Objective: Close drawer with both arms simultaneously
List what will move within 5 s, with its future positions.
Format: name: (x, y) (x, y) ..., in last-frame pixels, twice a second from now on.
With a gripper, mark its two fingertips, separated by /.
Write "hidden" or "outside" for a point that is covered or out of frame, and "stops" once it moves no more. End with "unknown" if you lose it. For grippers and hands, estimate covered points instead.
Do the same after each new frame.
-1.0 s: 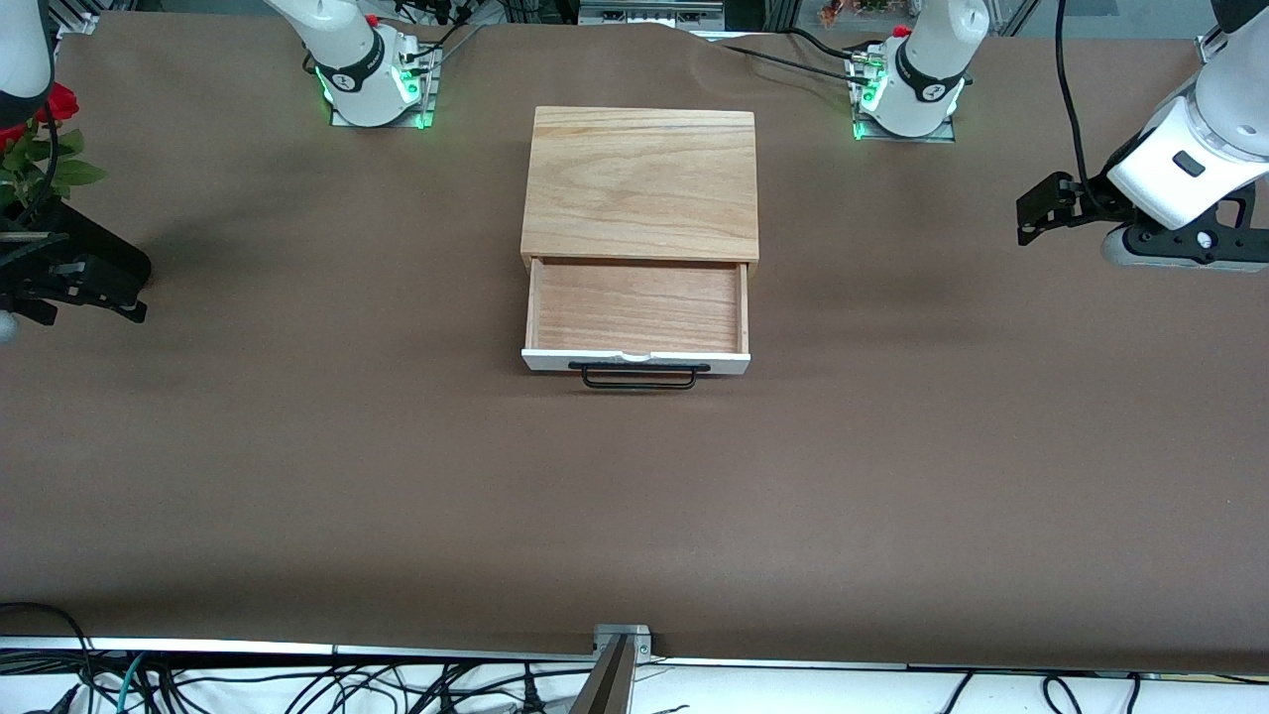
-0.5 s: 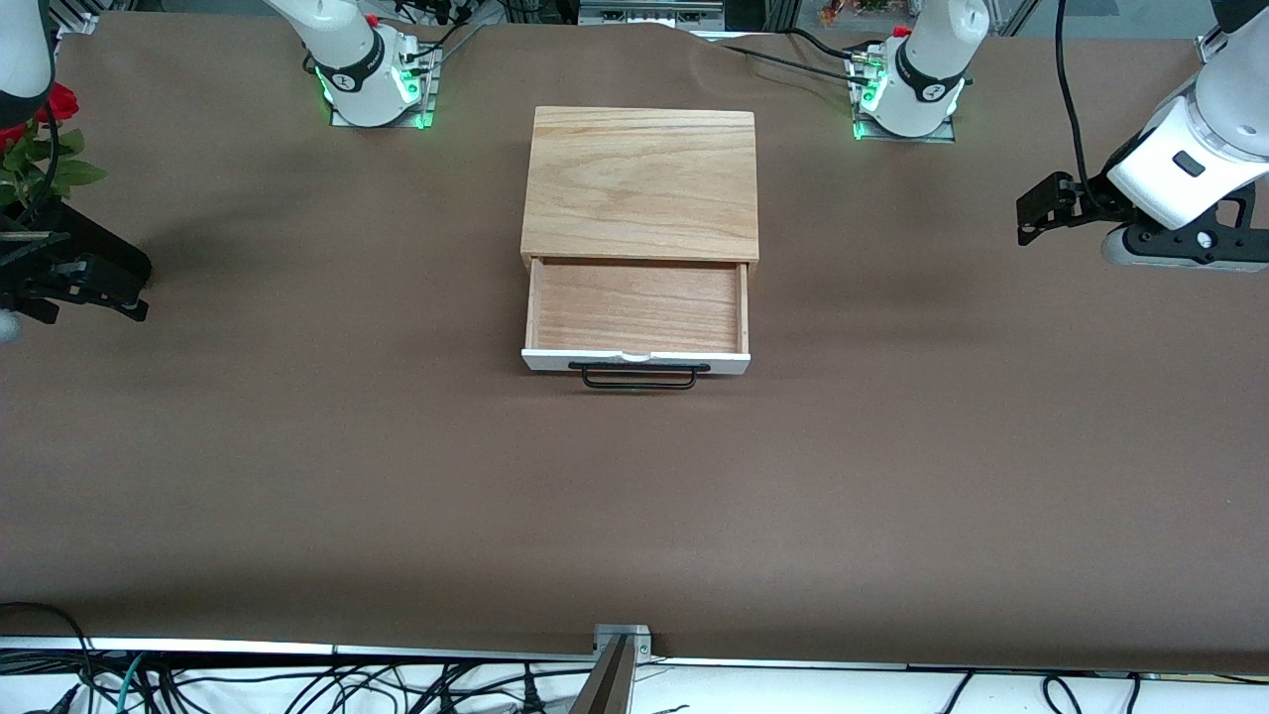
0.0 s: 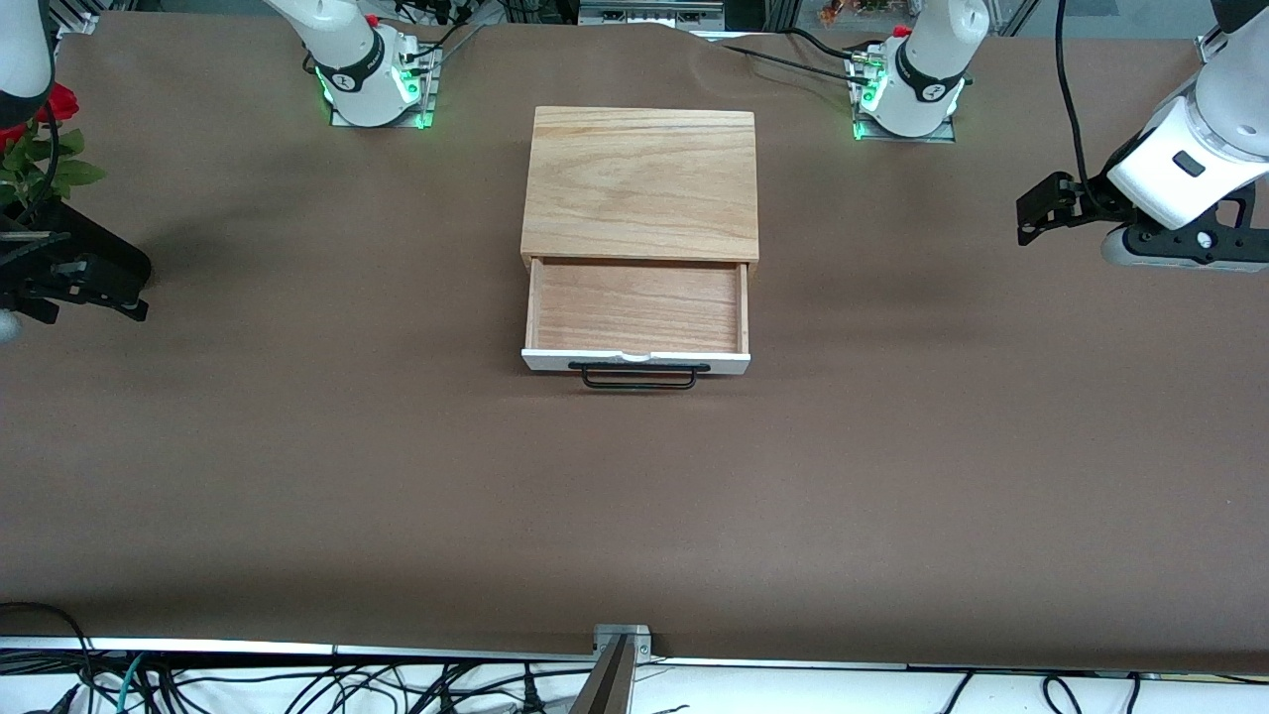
robot's left gripper: (1022, 237)/(1105, 242) (1022, 237)/(1105, 242) (1022, 237)/(1105, 242) (1022, 237)/(1105, 242) (1022, 237)/(1105, 242) (1000, 245)/(1081, 252) (978, 259)/(1055, 268) (905, 297)/(970, 307) (793, 356)/(847, 366) (717, 367)/(767, 376) (696, 377)/(745, 386)
robot's right gripper: (59, 317)/(141, 315) (59, 317)/(141, 315) (59, 317)/(141, 315) (63, 318)/(145, 315) (179, 344)/(250, 333) (344, 404)/(403, 387) (468, 416)/(522, 403) (507, 410)/(560, 398) (527, 397)/(579, 384) (526, 385)/(578, 372) (527, 378)/(578, 364)

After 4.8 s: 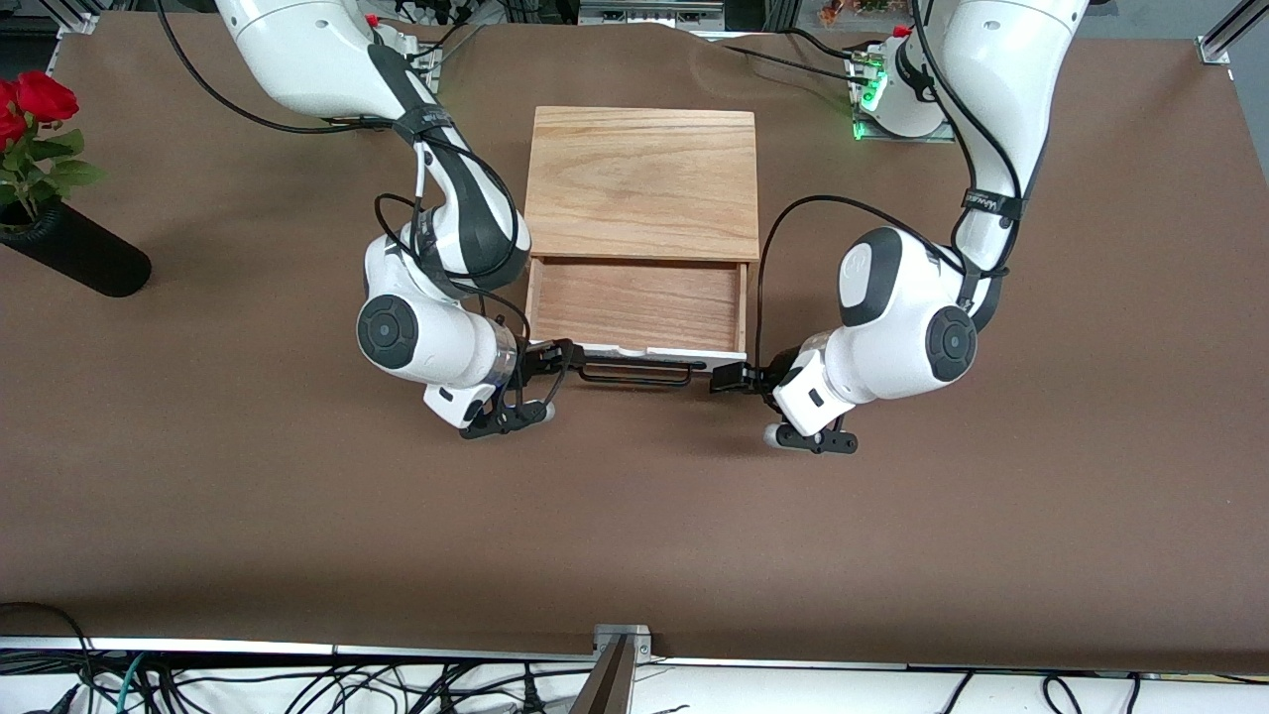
white-fronted wooden drawer: (637, 301) (637, 298) (638, 278) (640, 258) (641, 231) (642, 210) stops
robot's left gripper: (712, 385)/(761, 393) (681, 367)/(730, 378) (682, 356)/(731, 366) (685, 329)/(734, 341) (700, 301)/(748, 311) (712, 280)/(760, 290) (737, 304)/(786, 313) (892, 330)/(960, 342) (1007, 274)/(1086, 281) (1048, 237)/(1130, 236) (1037, 240)/(1122, 240)
robot's right gripper: (526, 380)/(578, 366) (528, 374)/(580, 360) (531, 361)/(584, 351) (536, 337)/(588, 325) (537, 308)/(589, 293) (532, 276)/(585, 260) (532, 280)/(585, 264) (482, 343)/(539, 327) (356, 385)/(421, 381) (172, 367)/(245, 377) (77, 328)/(161, 339)

